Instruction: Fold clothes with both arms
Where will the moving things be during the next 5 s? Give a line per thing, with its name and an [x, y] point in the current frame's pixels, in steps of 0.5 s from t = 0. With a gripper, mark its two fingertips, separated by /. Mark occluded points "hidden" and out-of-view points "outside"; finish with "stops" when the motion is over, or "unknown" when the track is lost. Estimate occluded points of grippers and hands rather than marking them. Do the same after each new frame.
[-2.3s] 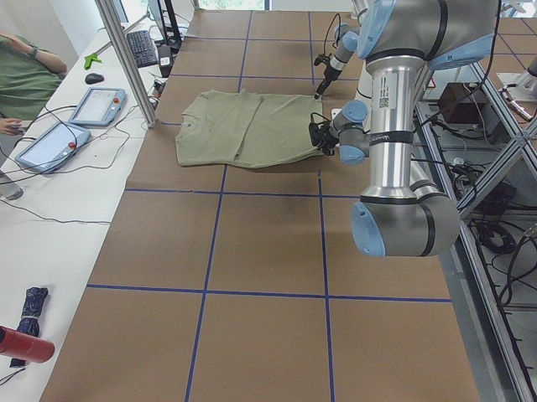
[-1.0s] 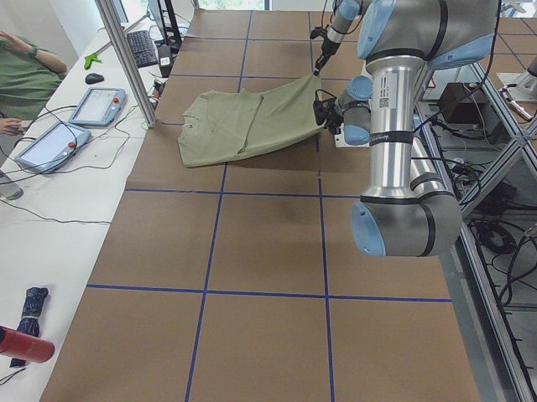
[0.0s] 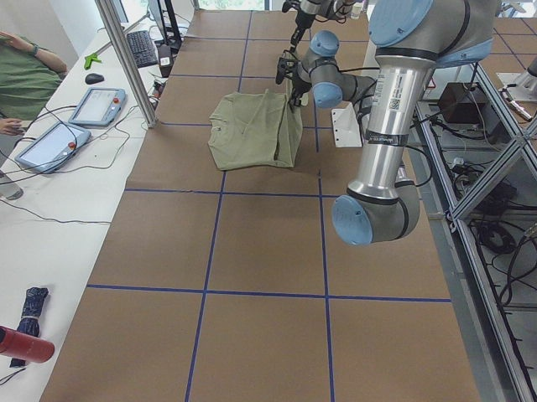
olive green shirt: [258, 127] [253, 128] [247, 130] stops
robot's left gripper: [290, 103]/[290, 102] [238, 119]/[238, 118] [214, 139]/[214, 139] [207, 153]/[207, 153] [208, 155]/[209, 152] [217, 150]/[224, 136] [256, 156]/[260, 138] [268, 167]/[268, 154] [270, 170]/[269, 158] [275, 169]/[274, 157] [275, 165]/[275, 160]
robot's right gripper: [291, 52]/[292, 52] [257, 67]/[257, 66] [234, 72]/[234, 72] [225, 80]/[226, 79] [224, 83]/[224, 82] [222, 81]/[227, 72] [224, 76]/[228, 67] stops

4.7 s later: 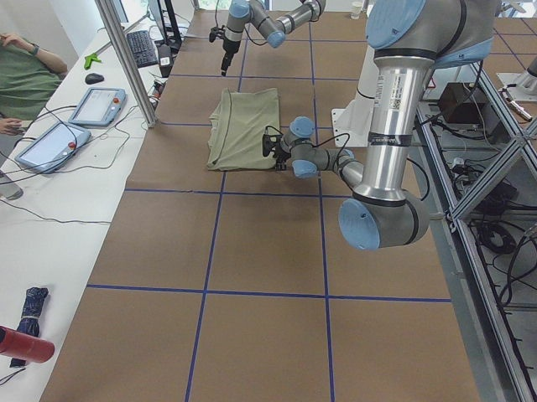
olive green shirt: [244, 131] [244, 131] [236, 136] [226, 143] [218, 148] [212, 152] [206, 156] stops
robot's left gripper: [275, 168]/[275, 157] [275, 163]/[275, 163] [266, 163]/[266, 162] [218, 176]/[218, 176] [165, 175]/[166, 174] [152, 177]/[158, 171] [165, 173]/[178, 159] [169, 172]/[181, 158] stops
robot's right gripper: [224, 76]/[228, 66] [224, 76]/[228, 66] [224, 76]/[228, 66] [224, 76]/[228, 67] [224, 75]/[229, 66] [227, 81]/[232, 72] [213, 104]/[221, 96] [216, 121]/[221, 116] [217, 124]/[222, 118] stops

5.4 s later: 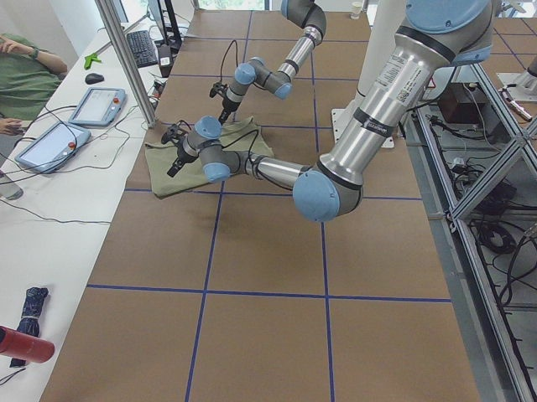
olive green shirt: [206, 157] [206, 157] [208, 155] [210, 154] [223, 143] [233, 134] [239, 129] [243, 126] stops
robot's left gripper: [170, 174]/[182, 160] [170, 175]/[182, 160] [170, 175]/[182, 160] [170, 175]/[182, 160] [171, 174]/[183, 159] [172, 174]/[184, 159] [173, 173]/[185, 158] [179, 172]/[191, 156] stops
robot's right gripper: [219, 127]/[223, 121] [220, 128]/[223, 122] [220, 126]/[220, 125] [223, 122]/[223, 122] [242, 110]/[242, 110] [264, 99]/[264, 99] [270, 98]/[271, 94] [268, 103]/[268, 91] [266, 112]/[266, 99] stops

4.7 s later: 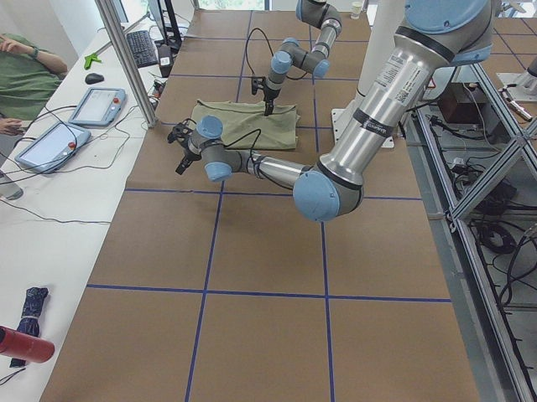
robot's left gripper: [180, 171]/[193, 156] [180, 172]/[193, 157] [180, 173]/[192, 157] [181, 173]/[193, 157] [182, 172]/[194, 157] [182, 170]/[194, 155] [184, 167]/[196, 152] [186, 166]/[198, 151] [190, 166]/[201, 150] stops
robot's right gripper: [266, 115]/[265, 102] [265, 115]/[264, 103] [265, 113]/[264, 100] [267, 103]/[265, 90] [270, 94]/[268, 82] [263, 93]/[261, 80] [247, 97]/[246, 84] [239, 106]/[238, 93] [240, 107]/[239, 93] [241, 103]/[238, 90] [237, 89]/[234, 75]

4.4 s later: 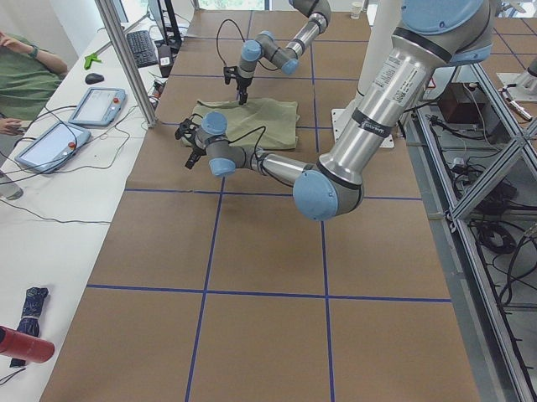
robot's right gripper: [241, 104]/[239, 91] [237, 91]/[234, 78] [232, 87]/[230, 74] [225, 94]/[225, 82] [222, 100]/[223, 87] [221, 104]/[221, 92] [223, 107]/[224, 94] [222, 103]/[221, 89] [222, 89]/[220, 76] [222, 82]/[220, 70] [226, 77]/[225, 66]

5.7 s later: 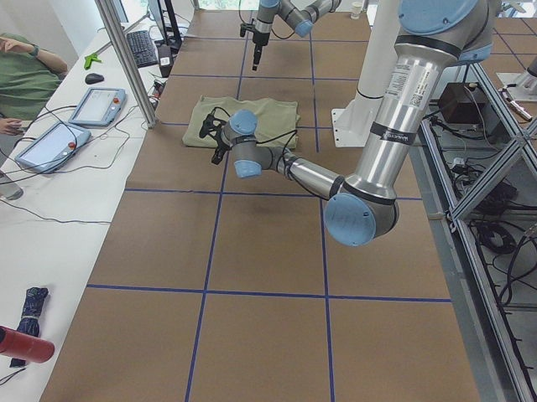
robot's left gripper: [214, 159]/[223, 140] [251, 145]/[255, 124] [269, 139]/[270, 118] [279, 137]/[275, 117] [286, 139]/[281, 123] [290, 146]/[285, 130] [294, 148]/[289, 133] [295, 148]/[291, 134] [295, 147]/[291, 135] [294, 144]/[292, 138] [293, 140]/[293, 139]
robot's right gripper: [254, 71]/[255, 62] [268, 68]/[271, 63] [274, 69]/[278, 67] [276, 72]/[281, 70] [276, 74]/[283, 73] [275, 74]/[282, 73] [275, 74]/[282, 73] [275, 75]/[282, 73] [275, 74]/[282, 73] [275, 75]/[282, 74] [273, 79]/[282, 79]

